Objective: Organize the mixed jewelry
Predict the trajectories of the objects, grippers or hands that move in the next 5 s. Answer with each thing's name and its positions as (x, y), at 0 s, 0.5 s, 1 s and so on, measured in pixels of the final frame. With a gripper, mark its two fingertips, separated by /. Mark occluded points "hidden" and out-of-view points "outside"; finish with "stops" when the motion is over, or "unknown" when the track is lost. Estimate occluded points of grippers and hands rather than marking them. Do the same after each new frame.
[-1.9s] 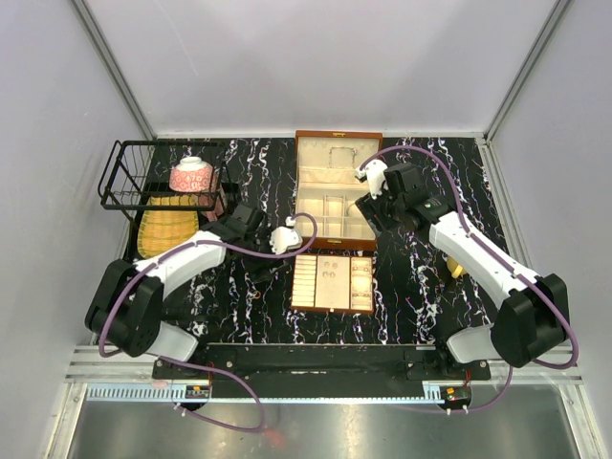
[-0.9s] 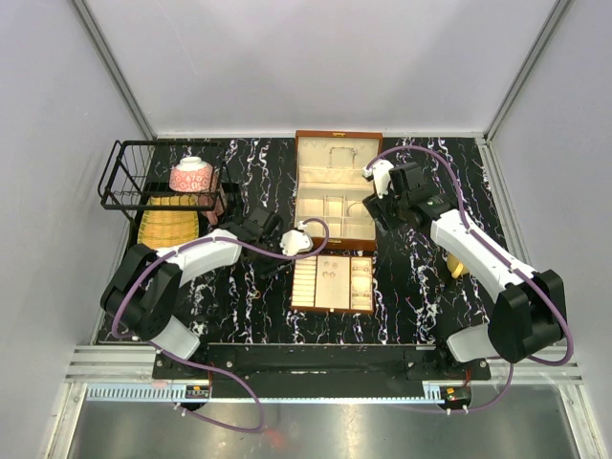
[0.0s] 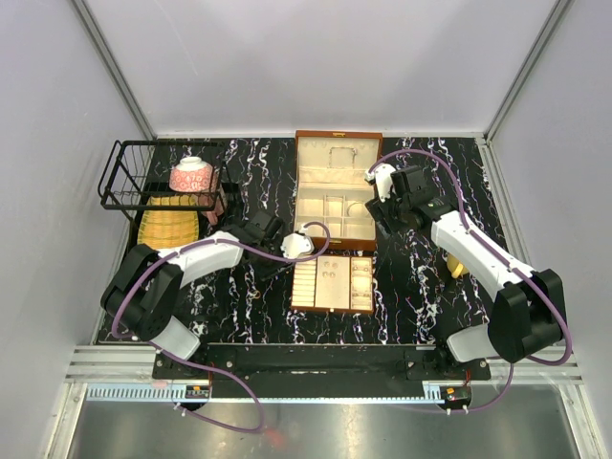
robot's left gripper: (272, 267)/(275, 275) (272, 270)/(274, 277) (275, 270)/(276, 273) (278, 271)/(278, 271) (274, 272)/(274, 272) (280, 268)/(280, 268) (294, 256)/(294, 256) (295, 242)/(295, 242) stops
robot's right gripper: (383, 226)/(401, 214) (383, 227)/(401, 215) (384, 228)/(402, 216) (385, 228)/(403, 216) (385, 228)/(403, 216) (378, 222)/(395, 211) (356, 214)/(371, 206) (340, 206)/(349, 201) (324, 212)/(331, 211) (310, 222)/(317, 221) (304, 227)/(310, 225)

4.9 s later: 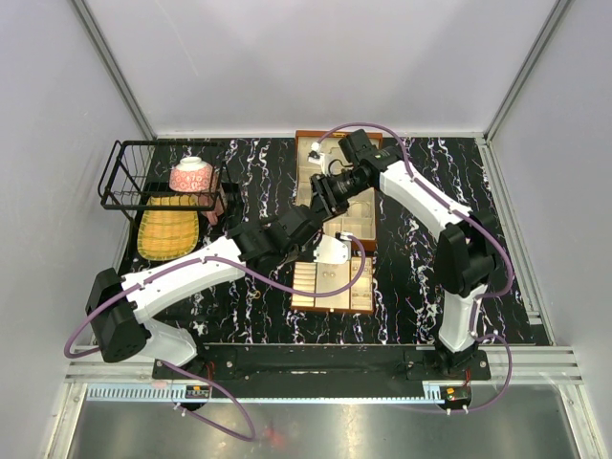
small gold ring: hidden hidden hidden hidden hidden hidden (323, 187) (319, 164) (315, 153) stops
robot's left gripper: (298, 240)/(298, 240) (298, 240)/(298, 240) (298, 240)/(298, 240) (298, 240)/(298, 240) (298, 240)/(298, 240) (295, 239)/(295, 249) (289, 206)/(297, 220) (297, 173)/(307, 180) (303, 158)/(308, 160) stops
robot's right gripper: (306, 226)/(311, 225) (303, 229)/(307, 228) (301, 232)/(304, 231) (300, 234)/(302, 234) (301, 234)/(301, 234) (304, 234)/(304, 234) (326, 191)/(326, 191) (322, 149)/(322, 149) (318, 156)/(318, 156) (316, 153)/(316, 153) (315, 152)/(315, 152)

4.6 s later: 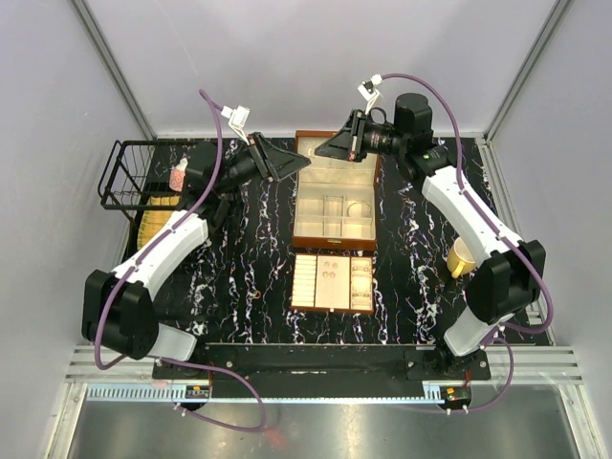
small gold ring: (311, 152) (310, 153) (310, 155) (309, 156) (308, 157) (308, 159) (309, 171) hidden hidden hidden hidden
robot's left gripper: (304, 157)/(309, 158) (306, 160)/(310, 160) (307, 160)/(310, 160) (308, 160)/(310, 159) (309, 159)/(310, 159) (310, 160)/(310, 160) (307, 171)/(307, 171) (302, 218)/(302, 218) (305, 265)/(305, 265) stops
robot's right gripper: (316, 152)/(316, 152) (315, 153)/(315, 153) (315, 154)/(315, 154) (314, 155)/(314, 155) (312, 157)/(312, 157) (312, 159)/(312, 159) (316, 161)/(321, 160) (362, 138)/(369, 136) (383, 137)/(391, 136) (385, 143)/(392, 143) (384, 147)/(391, 147)

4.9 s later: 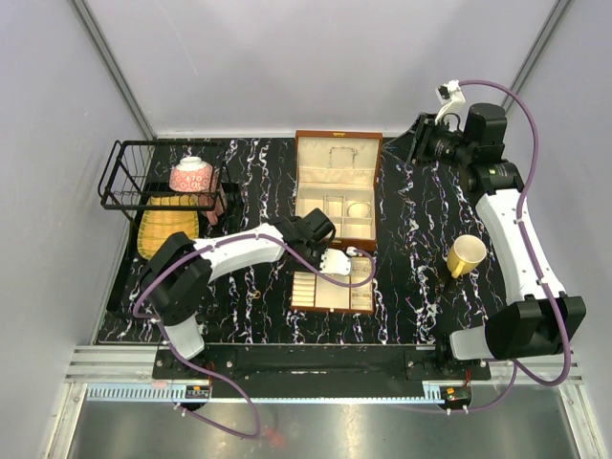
robot's left gripper: (303, 266)/(303, 266) (304, 266)/(304, 267) (305, 268)/(305, 268) (306, 269)/(305, 270) (305, 268)/(305, 270) (305, 255)/(302, 268) (276, 250)/(276, 264) (255, 289)/(255, 299) (258, 293)/(257, 301) stops
robot's right gripper: (384, 147)/(391, 146) (384, 150)/(390, 149) (384, 150)/(390, 150) (384, 153)/(390, 153) (384, 154)/(390, 154) (386, 153)/(392, 153) (386, 153)/(392, 153) (383, 162)/(389, 161) stops

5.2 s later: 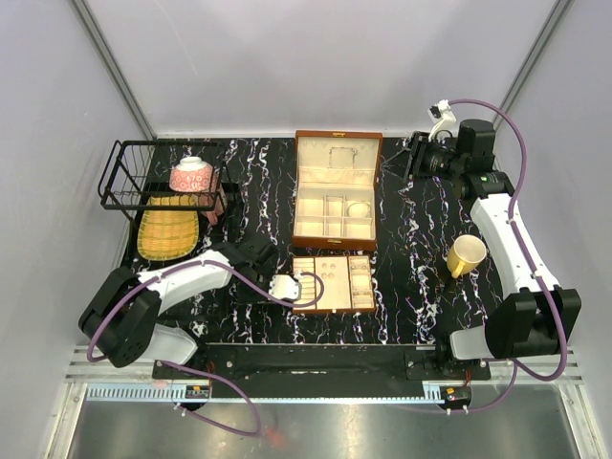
robot's left gripper: (256, 296)/(255, 303) (256, 296)/(255, 303) (257, 298)/(257, 300) (257, 299)/(257, 299) (265, 291)/(265, 291) (266, 293)/(265, 294) (265, 300)/(264, 305) stops

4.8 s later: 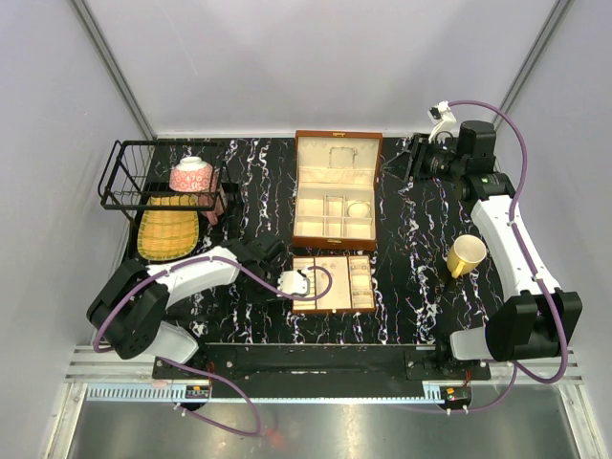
robot's left gripper: (265, 298)/(265, 303) (266, 295)/(266, 301) (266, 294)/(266, 300) (266, 295)/(266, 301) (267, 296)/(267, 299) (268, 297)/(268, 297) (275, 293)/(275, 293) (291, 273)/(291, 273) (287, 284)/(287, 284) (303, 282)/(303, 287) (309, 286)/(309, 292)
robot's right gripper: (383, 168)/(389, 167) (383, 169)/(389, 169) (383, 169)/(389, 169) (383, 169)/(389, 169) (383, 169)/(389, 169) (383, 169)/(389, 169) (382, 169)/(389, 169) (360, 185)/(366, 181) (357, 210)/(364, 204) (367, 215)/(375, 208) (372, 220)/(380, 213)

